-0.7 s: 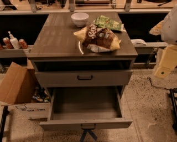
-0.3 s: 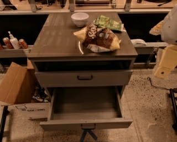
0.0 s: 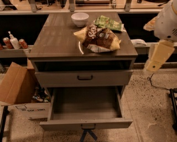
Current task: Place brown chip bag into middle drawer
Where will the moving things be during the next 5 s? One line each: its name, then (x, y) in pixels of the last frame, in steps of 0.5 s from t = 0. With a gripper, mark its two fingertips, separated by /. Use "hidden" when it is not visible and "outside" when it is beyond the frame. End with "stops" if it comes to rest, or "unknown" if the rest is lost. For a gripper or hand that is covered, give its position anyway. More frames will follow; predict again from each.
brown chip bag: (98, 38) (98, 38) (98, 38) (97, 38) (95, 41) (92, 44) (91, 43) (91, 40) (92, 41) (93, 49) (94, 69)
robot gripper with yellow fingers: (147, 73)/(144, 28) (126, 61)/(126, 23) (109, 55)/(113, 23) (98, 54)/(103, 26) (94, 51)/(97, 33) (92, 48)/(93, 40) (92, 45)/(93, 40) (95, 41)/(95, 36) (97, 42)/(97, 36) (98, 49)/(98, 43) (99, 67)/(98, 62)

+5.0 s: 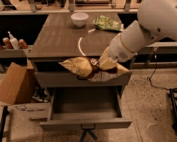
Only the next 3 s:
brown chip bag: (94, 69) (94, 86) (95, 95) (97, 100) (99, 105) (100, 105) (101, 105)
robot gripper with yellow fingers: (99, 67)/(98, 62) (100, 84)/(99, 79) (101, 93)/(100, 88) (102, 99)/(102, 94) (103, 105)/(103, 100) stops

